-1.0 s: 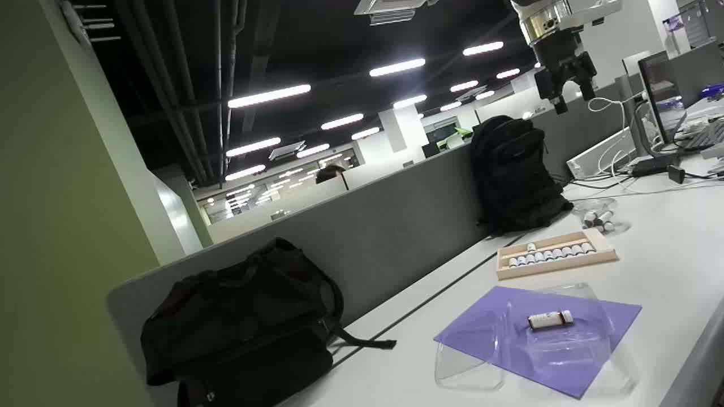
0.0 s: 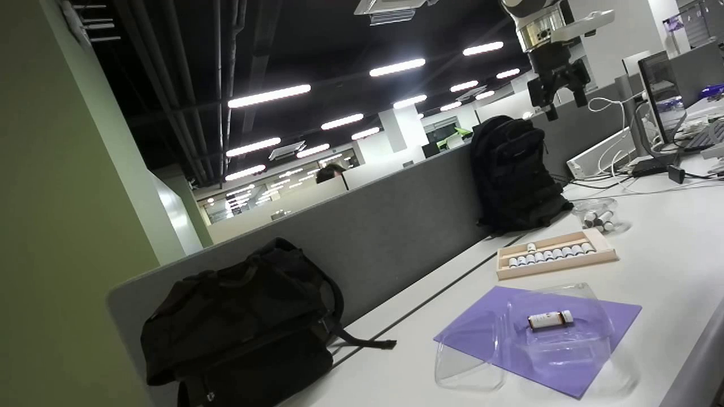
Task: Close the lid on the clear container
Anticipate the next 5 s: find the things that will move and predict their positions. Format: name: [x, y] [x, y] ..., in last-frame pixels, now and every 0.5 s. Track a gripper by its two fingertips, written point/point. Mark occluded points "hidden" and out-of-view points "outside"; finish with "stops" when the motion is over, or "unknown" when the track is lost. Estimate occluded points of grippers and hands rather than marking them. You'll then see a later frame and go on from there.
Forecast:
clear plastic container lid: [469, 352] [469, 352] [469, 352] [469, 352] [469, 352] [469, 352] [469, 352] [469, 352] [469, 352] [467, 337] [464, 318]
robot gripper: [553, 119]/[581, 105] [512, 159]/[535, 147] [471, 200]/[488, 189] [456, 239]/[471, 244] [458, 247]/[473, 252] [464, 265]/[477, 271] [463, 287]/[474, 300] [465, 303]/[475, 312] [457, 306]/[469, 318] [454, 299]/[465, 311] [454, 288]/[461, 299]

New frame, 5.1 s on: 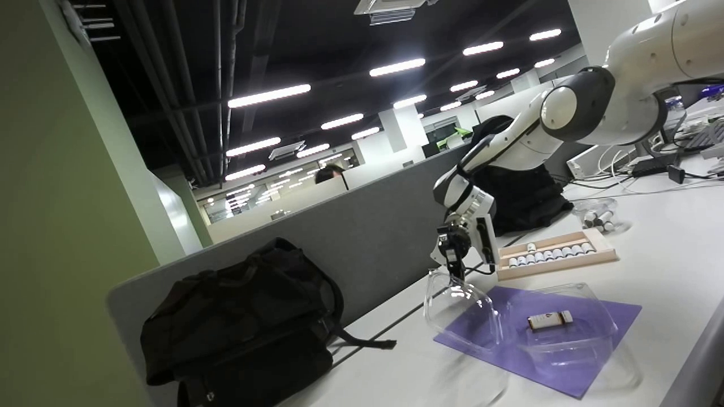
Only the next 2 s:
clear plastic container lid: [463, 313] [463, 309] [467, 298] [477, 288] [486, 277]
robot gripper: [454, 285]/[460, 296] [462, 298]/[467, 299] [475, 301]/[481, 297] [476, 284]/[482, 283] [476, 267]/[484, 269]

